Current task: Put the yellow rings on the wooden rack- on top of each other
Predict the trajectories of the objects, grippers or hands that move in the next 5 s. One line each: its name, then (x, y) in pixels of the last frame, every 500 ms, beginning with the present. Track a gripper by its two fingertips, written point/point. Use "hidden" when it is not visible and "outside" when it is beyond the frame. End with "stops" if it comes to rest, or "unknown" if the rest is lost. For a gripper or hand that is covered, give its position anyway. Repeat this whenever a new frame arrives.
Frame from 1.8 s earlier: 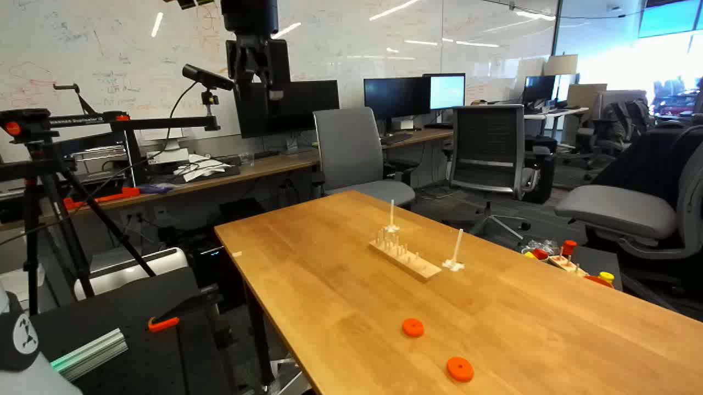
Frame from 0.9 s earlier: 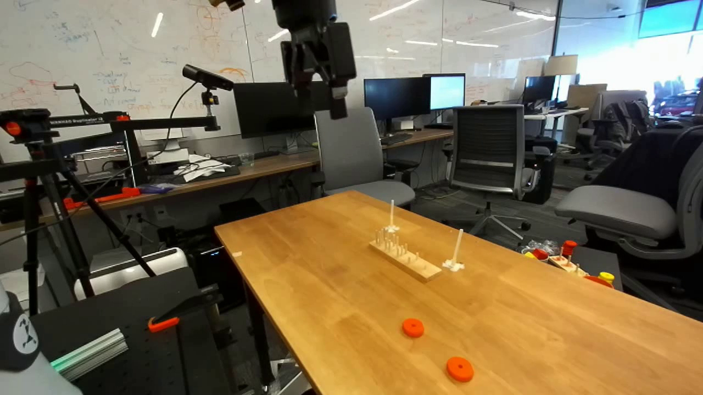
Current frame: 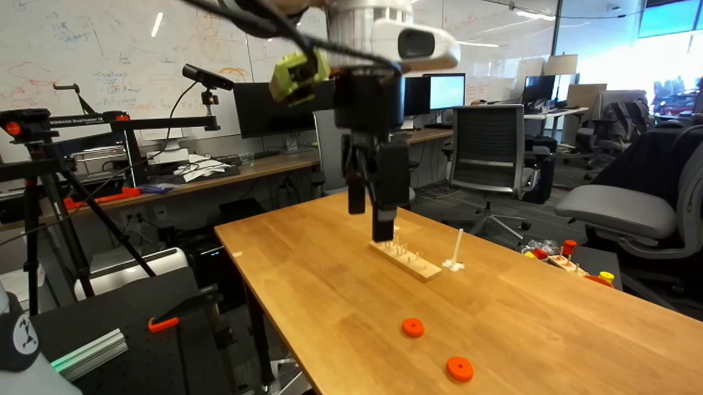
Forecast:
orange ring: (413, 327) (413, 327) (413, 327) (413, 327) (413, 327) (413, 327) (413, 327) (415, 325) (415, 311) (408, 280) (402, 250)
gripper: (385, 237)/(358, 214) (391, 305)/(374, 272) (411, 306)/(397, 277) (417, 322)/(405, 291) (422, 335)/(413, 302) (417, 336)/(412, 304) (415, 344)/(412, 312) (414, 332)/(413, 317) (423, 325)/(421, 310) (419, 282)/(416, 270) (404, 257)/(401, 247)

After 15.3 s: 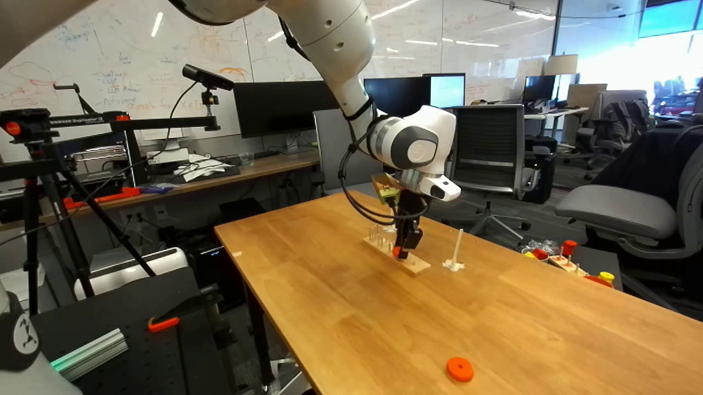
orange ring: (460, 369) (460, 369) (460, 369) (460, 369) (460, 369) (460, 369) (460, 369) (460, 369) (460, 368) (461, 364) (457, 352)
gripper: (402, 258)/(398, 249) (408, 256)/(400, 239) (444, 263)/(432, 244) (454, 316)/(443, 290) (456, 365)/(447, 331) (467, 392)/(460, 352) (462, 377)/(460, 338) (463, 383)/(465, 343) (459, 391)/(464, 350) (459, 384)/(463, 358) (459, 367)/(461, 349)

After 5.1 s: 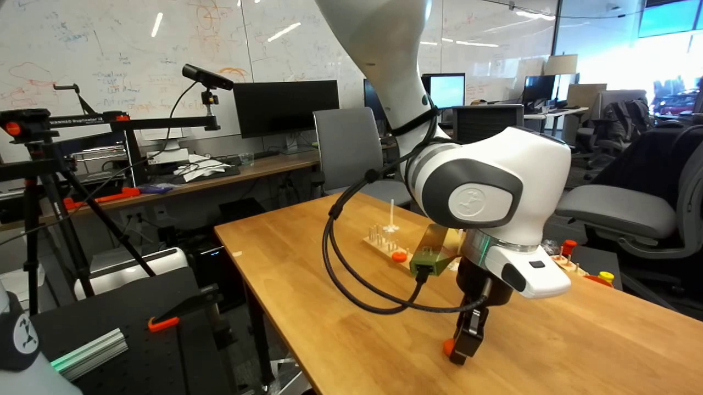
orange ring: (456, 350) (436, 308) (417, 266) (406, 246) (399, 247) (396, 249) (398, 249) (400, 251) stops
gripper: (456, 362)/(459, 344) (437, 303)/(437, 290) (420, 269)/(419, 258) (408, 251)/(405, 242) (400, 253)/(396, 245) (400, 254)/(396, 246) (402, 254)/(398, 246) (404, 256)/(399, 248) (405, 259)/(401, 251) (409, 258)/(401, 243) (428, 226)/(416, 211)

